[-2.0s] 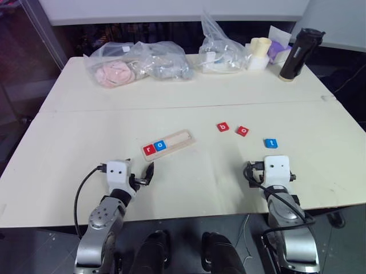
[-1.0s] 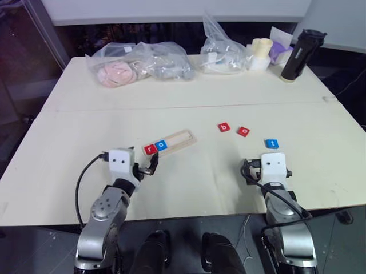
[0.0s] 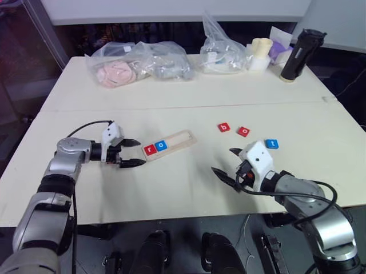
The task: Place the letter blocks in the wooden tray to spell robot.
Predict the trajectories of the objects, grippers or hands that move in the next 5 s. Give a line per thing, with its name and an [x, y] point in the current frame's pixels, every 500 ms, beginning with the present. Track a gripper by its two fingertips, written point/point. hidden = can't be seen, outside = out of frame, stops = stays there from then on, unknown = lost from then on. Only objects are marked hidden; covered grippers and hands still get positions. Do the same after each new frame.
wooden tray: [169, 145] [169, 145] [170, 145] [170, 146] [173, 148] [195, 171] [202, 180] [201, 181] [198, 180] stops
red letter r block: [150, 150] [150, 150] [152, 150] [152, 150] [154, 151] [173, 171] [180, 179] [179, 180] [176, 180] stops
blue letter o block: [161, 146] [161, 146] [162, 146] [162, 146] [166, 148] [186, 169] [193, 178] [192, 179] [189, 179] stops
left gripper: [141, 143]/[146, 162] [148, 142]/[153, 160] [152, 143]/[158, 163] [152, 142]/[159, 161] [153, 145]/[159, 162] [172, 163]/[176, 184] [180, 169]/[181, 193] [173, 170]/[175, 196] [149, 174]/[151, 199] [158, 142]/[166, 167] [165, 147]/[174, 174]
right gripper: [211, 167]/[229, 150] [214, 163]/[234, 146] [213, 159]/[233, 143] [214, 158]/[234, 142] [215, 158]/[236, 142] [220, 157]/[241, 140] [222, 158]/[242, 141] [220, 155]/[241, 139] [217, 147]/[238, 130] [217, 135]/[233, 122] [212, 126]/[226, 115]

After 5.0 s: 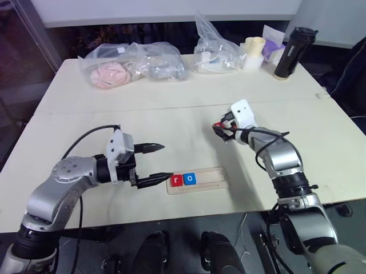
red letter b block: [219, 126] [217, 126] [219, 127] [239, 136] [252, 174] [253, 175] [254, 176] [256, 177] [236, 171] [206, 177] [206, 177]
left gripper: [165, 147]/[174, 174] [163, 149]/[173, 175] [161, 148]/[172, 174] [166, 149]/[174, 176] [167, 150]/[174, 176] [167, 151]/[173, 178] [166, 150]/[173, 177] [164, 153]/[170, 180] stops
right gripper: [212, 126]/[226, 115] [205, 131]/[218, 118] [210, 131]/[220, 121] [233, 139]/[241, 128] [246, 175]/[256, 168] [241, 182]/[259, 166] [250, 188]/[252, 162] [254, 185]/[252, 170] [234, 177]/[232, 165] [205, 183]/[202, 170] [205, 184]/[202, 171]

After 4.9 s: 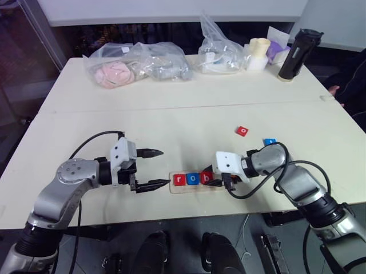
left gripper: [164, 153]/[171, 180] [164, 152]/[172, 180] [164, 152]/[173, 179] [166, 151]/[174, 179] [166, 151]/[174, 179] [167, 151]/[174, 179] [167, 150]/[174, 178] [167, 150]/[174, 178] [167, 150]/[174, 178] [168, 149]/[176, 176] [171, 148]/[178, 175]
right gripper: [205, 184]/[203, 171] [202, 183]/[200, 170] [202, 182]/[199, 170] [204, 184]/[201, 172] [203, 190]/[200, 167] [210, 182]/[208, 156] [210, 183]/[208, 157] [207, 185]/[205, 159] [203, 185]/[202, 158] [210, 132]/[223, 117] [223, 125]/[249, 121]

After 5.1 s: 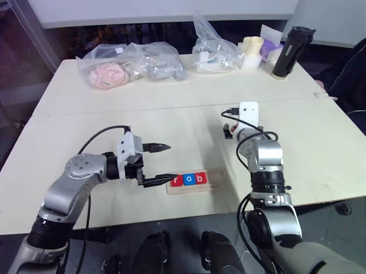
red letter o block: [236, 130] [235, 128] [237, 131] [254, 161] [256, 168] [257, 169] [259, 170] [247, 169] [227, 175] [218, 176] [216, 177]
right gripper: [225, 127]/[254, 124] [228, 128]/[246, 126] [230, 135]/[244, 130] [248, 166]/[259, 154] [247, 172]/[261, 151] [254, 183]/[254, 158] [258, 180]/[254, 158] [247, 175]/[243, 162] [226, 181]/[224, 169] [216, 183]/[214, 168] [214, 187]/[212, 167]

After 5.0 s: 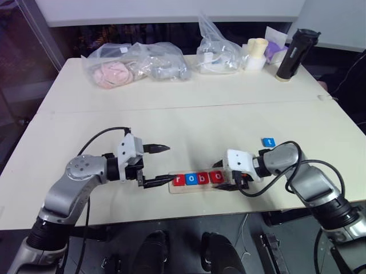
red letter o block: [216, 177] [216, 177] [216, 177] [216, 177] [209, 178] stops
blue letter t block: [268, 142] [268, 142] [268, 142] [268, 142] [268, 142] hidden [268, 142] [266, 146] [262, 170] [258, 184] [259, 184]
right gripper: [214, 187]/[212, 167] [221, 177]/[220, 150] [226, 171]/[229, 146] [223, 178]/[225, 152] [216, 181]/[217, 155] [241, 149]/[254, 127] [257, 143]/[279, 135] [258, 148]/[273, 143] [254, 170]/[271, 165] [247, 182]/[268, 170] [257, 194]/[265, 170]

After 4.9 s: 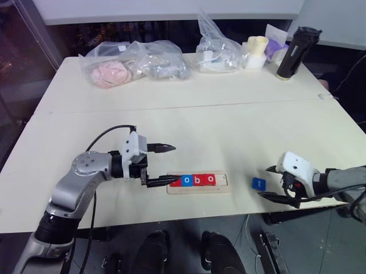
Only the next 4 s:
blue letter t block: [259, 184] [259, 184] [244, 183] [229, 181] [224, 179] [223, 178] stops
right gripper: [258, 194]/[265, 170] [256, 195]/[262, 171] [243, 192]/[245, 173] [230, 188]/[229, 174] [225, 187]/[223, 170] [223, 188]/[222, 166] [222, 185]/[221, 158] [221, 162]/[227, 138] [214, 171]/[218, 146]

